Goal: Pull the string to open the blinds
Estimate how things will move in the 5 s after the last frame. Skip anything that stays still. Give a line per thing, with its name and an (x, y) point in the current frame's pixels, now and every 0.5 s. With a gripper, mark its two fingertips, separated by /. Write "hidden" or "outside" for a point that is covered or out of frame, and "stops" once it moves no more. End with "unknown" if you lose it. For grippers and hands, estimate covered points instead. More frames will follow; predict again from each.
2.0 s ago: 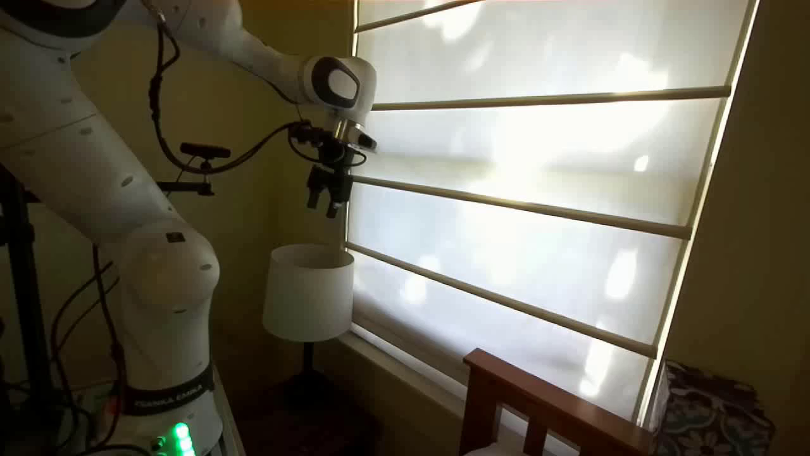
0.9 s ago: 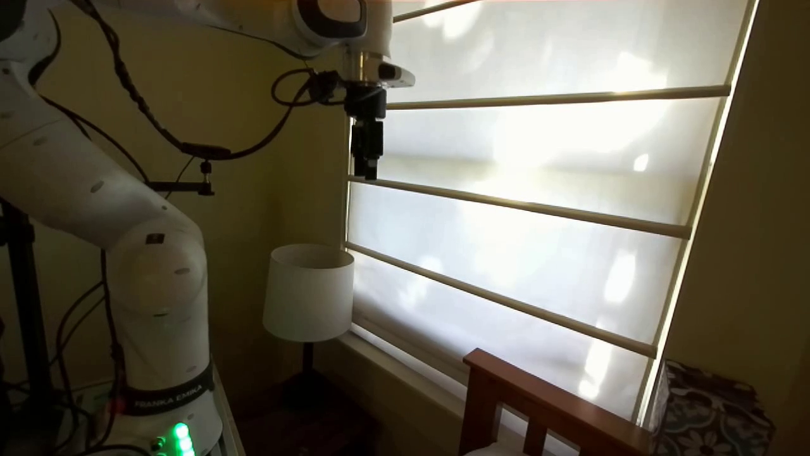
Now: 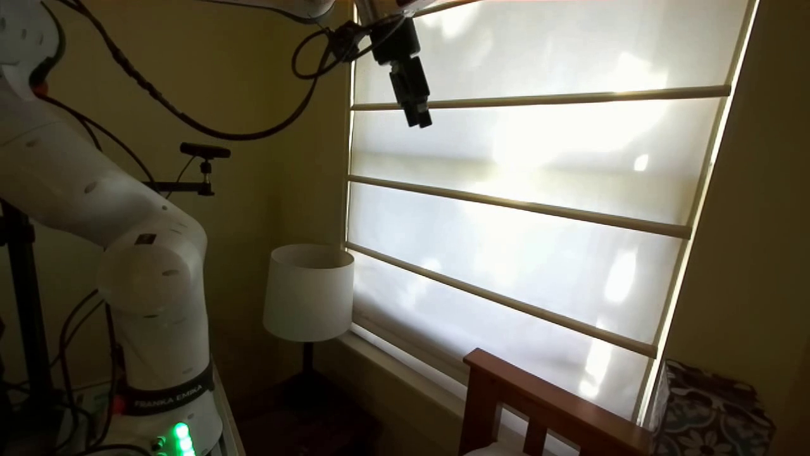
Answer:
gripper: (428, 126)/(417, 125) (532, 16)/(509, 31) outside outside outside outside outside outside outside outside outside

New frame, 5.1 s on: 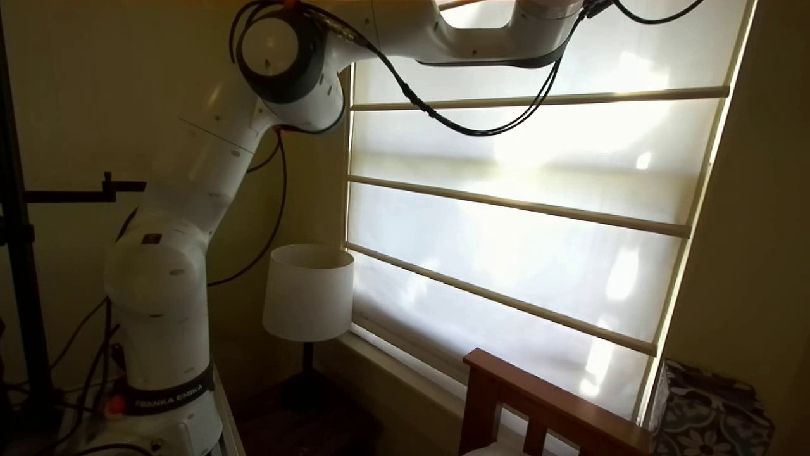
white fabric window blind: (533, 193) (533, 192) (533, 189) (533, 185) (533, 182) (534, 173) (536, 159) (536, 156) (537, 154) (540, 143) (543, 136)
thin pull string with tassels: hidden hidden hidden (695, 59) (683, 75) (673, 99) (655, 136) (638, 160) (636, 164) (634, 188) (635, 205)
gripper: outside outside outside (691, 94)/(690, 94) (684, 104)/(683, 104) (666, 156)/(665, 156) (627, 253)/(627, 252) (597, 303)/(597, 303) (593, 308)/(593, 307) (582, 362)/(582, 361) (578, 395)/(578, 395)

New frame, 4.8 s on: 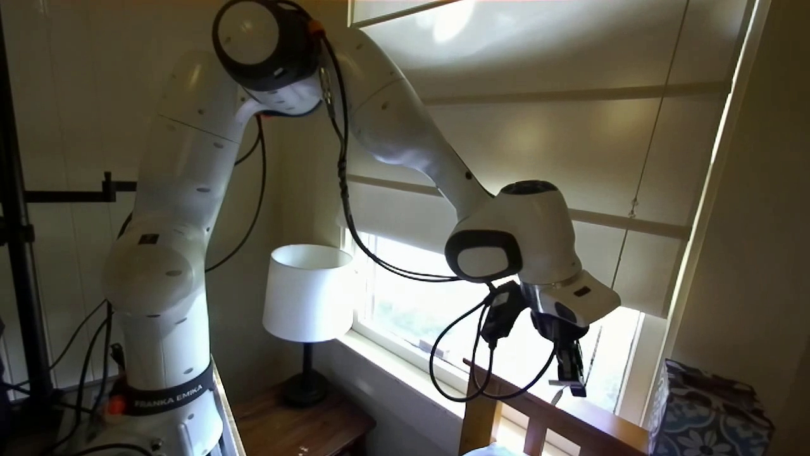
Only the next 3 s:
thin pull string with tassels: (634, 205) (635, 206) (628, 223) (644, 171) (658, 129) hidden (757, 215)
gripper: (579, 393)/(579, 393) (581, 395)/(581, 394) (564, 437)/(564, 436) outside outside outside outside

